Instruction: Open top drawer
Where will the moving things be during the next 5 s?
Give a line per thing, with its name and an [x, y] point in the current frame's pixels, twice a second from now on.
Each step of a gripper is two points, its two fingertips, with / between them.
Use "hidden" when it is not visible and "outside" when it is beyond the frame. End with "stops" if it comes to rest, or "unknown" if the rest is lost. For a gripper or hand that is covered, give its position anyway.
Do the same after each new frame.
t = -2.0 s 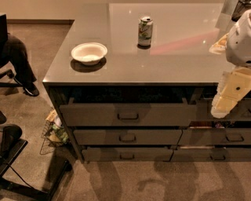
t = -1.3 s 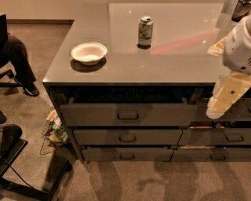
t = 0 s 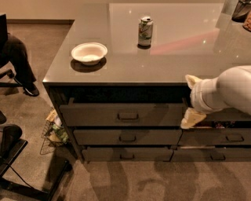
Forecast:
gray drawer with metal handle: [128, 112] [128, 112] [128, 112] [128, 112] [128, 112] [128, 112] [128, 112] [128, 116] [128, 118] [128, 119] [128, 120]
robot gripper with yellow fingers: [187, 76]/[183, 127] [185, 77]/[182, 129] [184, 90]/[184, 143] [174, 96]/[176, 147] [165, 98]/[167, 143] [160, 99]/[163, 137] [159, 102]/[163, 126] [163, 113]/[166, 126] [165, 117]/[168, 127] [166, 119]/[169, 129] [168, 121]/[171, 131]

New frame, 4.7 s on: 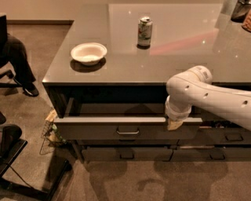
gray drawer with metal handle: [128, 119] [128, 121] [129, 122] [129, 125] [129, 128] [129, 130] [129, 131] stops
robot gripper with yellow fingers: [167, 120]/[169, 129] [168, 121]/[171, 132] [170, 122]/[174, 135] [172, 128]/[176, 141] [175, 134]/[177, 147] [177, 141]/[179, 153] [177, 143]/[179, 156] [177, 142]/[180, 158] [177, 138]/[182, 163] [176, 133]/[184, 168] [176, 125]/[187, 175]

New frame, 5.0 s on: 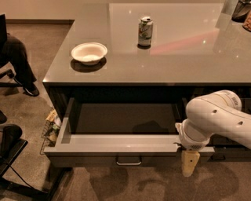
gray drawer with metal handle: [129, 133] [129, 133] [129, 137] [129, 141] stops
robot gripper with yellow fingers: [176, 125]/[187, 175] [177, 138]/[183, 170] [180, 152]/[184, 174] [183, 163]/[185, 178] [182, 163]/[184, 177] [182, 158]/[186, 183] [182, 154]/[187, 189] [183, 142]/[191, 199] [186, 141]/[192, 178] [192, 137]/[195, 150] [202, 126]/[203, 132]

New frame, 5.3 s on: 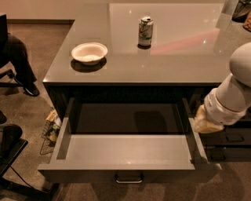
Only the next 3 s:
gray drawer with metal handle: [129, 141] [129, 141] [129, 141] [129, 142] [129, 143] [129, 145] [129, 147]
robot gripper with yellow fingers: [195, 126]/[196, 131] [185, 126]/[186, 130] [179, 128]/[181, 132] [175, 143]/[177, 147] [173, 154]/[175, 159] [173, 156]/[175, 160] [173, 158]/[175, 162]

